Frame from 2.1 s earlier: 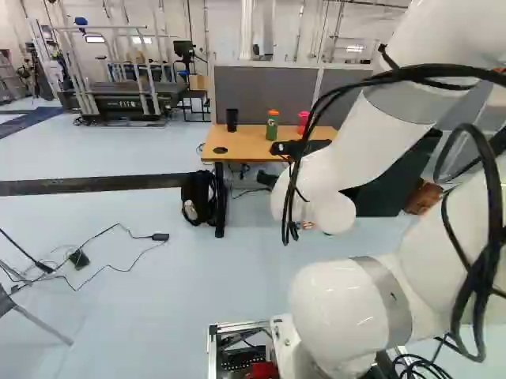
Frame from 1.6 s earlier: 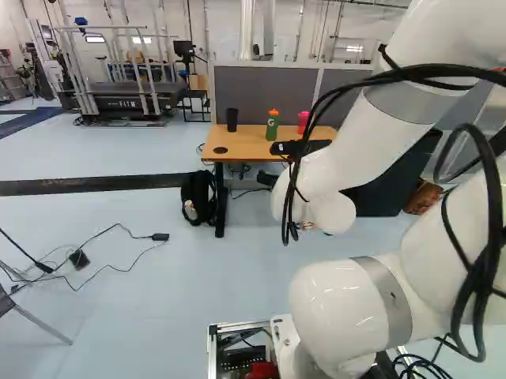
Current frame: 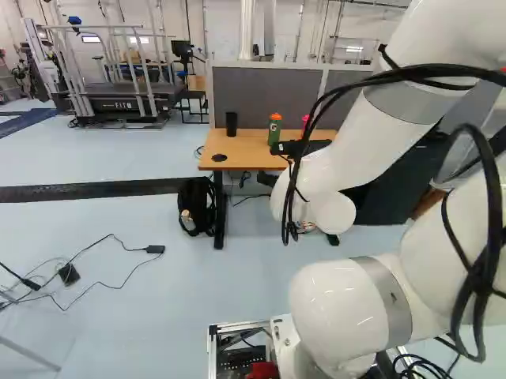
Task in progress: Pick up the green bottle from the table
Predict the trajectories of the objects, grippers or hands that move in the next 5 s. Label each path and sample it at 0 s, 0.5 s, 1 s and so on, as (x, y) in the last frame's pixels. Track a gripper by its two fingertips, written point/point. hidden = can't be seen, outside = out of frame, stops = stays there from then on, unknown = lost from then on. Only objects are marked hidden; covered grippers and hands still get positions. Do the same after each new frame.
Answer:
green bottle with orange cap: (274, 130) (277, 136) (280, 141) (281, 149) (278, 156) (277, 157) (277, 157) (277, 157) (277, 157) (280, 157) (283, 155)
robot's right gripper: (261, 173)/(295, 171) (261, 173)/(295, 171) (261, 173)/(295, 171) (261, 173)/(295, 171) (261, 173)/(295, 171) (264, 165)/(297, 165) (267, 159)/(298, 160) (267, 163)/(297, 164) (268, 161)/(296, 162) (269, 158)/(296, 159) (276, 157)/(288, 158)

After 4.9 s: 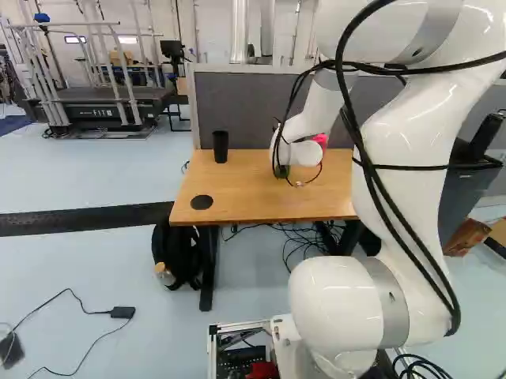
green bottle with orange cap: (283, 156) (285, 151) (286, 143) (287, 140) hidden hidden hidden hidden hidden (286, 165) (284, 176)
robot's right gripper: (275, 158)/(288, 159) (276, 152)/(288, 152) (277, 145)/(289, 145) (278, 137)/(291, 138) (280, 132)/(293, 132) (282, 134)/(296, 134) (285, 136)/(299, 137) (284, 138)/(298, 139) (279, 146)/(294, 147) (273, 160)/(288, 160) (270, 169)/(285, 168)

